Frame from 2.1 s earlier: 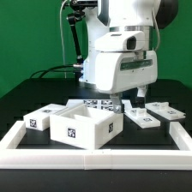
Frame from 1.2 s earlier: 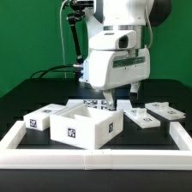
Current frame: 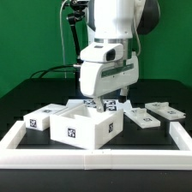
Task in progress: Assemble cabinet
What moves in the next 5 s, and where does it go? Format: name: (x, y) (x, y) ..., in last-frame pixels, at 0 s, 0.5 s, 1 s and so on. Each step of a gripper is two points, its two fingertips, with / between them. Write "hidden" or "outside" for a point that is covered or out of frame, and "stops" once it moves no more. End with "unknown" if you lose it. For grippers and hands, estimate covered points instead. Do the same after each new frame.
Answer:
white cabinet body: (87, 125) (87, 125) (87, 125) (87, 125) (87, 124) (88, 127) (92, 129) (104, 132) (108, 133) (139, 134) (149, 135)
gripper: (103, 111)/(120, 103) (104, 120)/(122, 111) (106, 121)/(122, 112) (112, 118)/(117, 115) (114, 117)/(115, 116) (113, 117)/(113, 117) (114, 119)/(114, 118) (120, 120)/(120, 120) (120, 121)/(120, 120) (147, 123)/(147, 122) (161, 124)/(161, 124)

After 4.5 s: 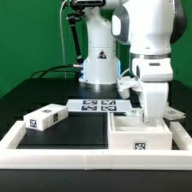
white cabinet body: (139, 134) (149, 135) (155, 136) stops
gripper: (147, 123)/(147, 122) (161, 124)/(161, 124) (162, 127)/(159, 121) (159, 118)/(151, 107) (161, 102)/(153, 93) (161, 104)/(153, 95) (168, 105)/(153, 97) (169, 106)/(153, 98) (172, 109)/(155, 102) (170, 111)/(159, 105) (164, 109)/(162, 108)

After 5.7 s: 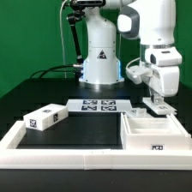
white cabinet door with handle: (159, 105) (151, 98) (148, 103) (151, 105) (154, 106) (154, 106) (154, 106) (154, 107) (154, 108) (157, 112) (160, 118)
gripper: (156, 102)/(155, 101) (148, 96)/(147, 95) (145, 99)/(144, 98) (144, 100)/(144, 100) (151, 103)/(151, 102) (151, 103)/(150, 102) (150, 103)/(149, 102) (150, 104)/(150, 103) (151, 105)/(150, 104) (154, 108)/(153, 108) (156, 115)/(155, 114)

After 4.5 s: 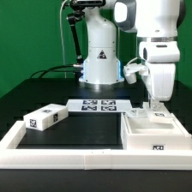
white cabinet door with handle: (157, 112) (160, 118) (163, 122) (165, 125) (165, 126) stops
gripper: (154, 108)/(153, 108) (156, 115)/(155, 114) (157, 117)/(157, 116) (160, 122)/(159, 121) (160, 123)/(160, 122) (164, 126)/(158, 118) (165, 109)/(155, 101) (154, 104)/(145, 97) (151, 105)/(134, 99) (148, 106)/(128, 101) (148, 107)/(129, 102)

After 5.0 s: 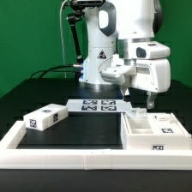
white cabinet door with handle: (142, 118) (142, 118) (142, 118) (141, 117) (139, 114) (135, 111) (131, 107) (129, 106) (130, 107) stops
gripper: (148, 107)/(129, 102) (150, 116)/(131, 110) (147, 118)/(134, 113) (142, 116)/(140, 115) (140, 114)/(138, 114) (129, 105)/(128, 105) (125, 103)/(125, 103) (128, 103)/(128, 102) (128, 105)/(128, 104) stops

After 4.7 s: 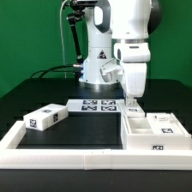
white cabinet door with handle: (131, 108) (132, 109) (133, 109) (133, 109) (133, 109) (132, 110) (131, 110) (131, 110) (132, 113) (133, 114) (135, 117)
gripper: (129, 106)/(128, 105) (129, 105)/(128, 104) (131, 105)/(130, 105) (131, 106)/(131, 105) (130, 107)/(130, 106) (130, 107)/(129, 106) (129, 107)/(128, 107) (129, 108)/(128, 107) (129, 110)/(128, 109) (130, 112)/(129, 111) (131, 114)/(130, 113)

